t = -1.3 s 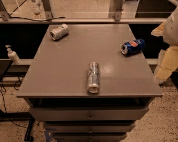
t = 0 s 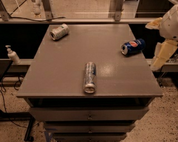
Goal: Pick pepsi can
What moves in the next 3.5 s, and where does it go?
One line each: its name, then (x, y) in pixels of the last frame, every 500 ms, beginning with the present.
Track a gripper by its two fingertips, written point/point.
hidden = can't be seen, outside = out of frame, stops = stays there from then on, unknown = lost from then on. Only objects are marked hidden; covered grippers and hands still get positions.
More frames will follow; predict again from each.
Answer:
blue pepsi can: (133, 47) (133, 47) (133, 47) (133, 47) (133, 47) (132, 45) (130, 38) (128, 32)
robot gripper: (146, 27)/(152, 69) (139, 25)/(149, 61) (134, 25)/(145, 57) (131, 27)/(140, 55) (127, 30)/(135, 54) (129, 35)/(135, 51) (129, 31)/(133, 45) (129, 24)/(132, 39)

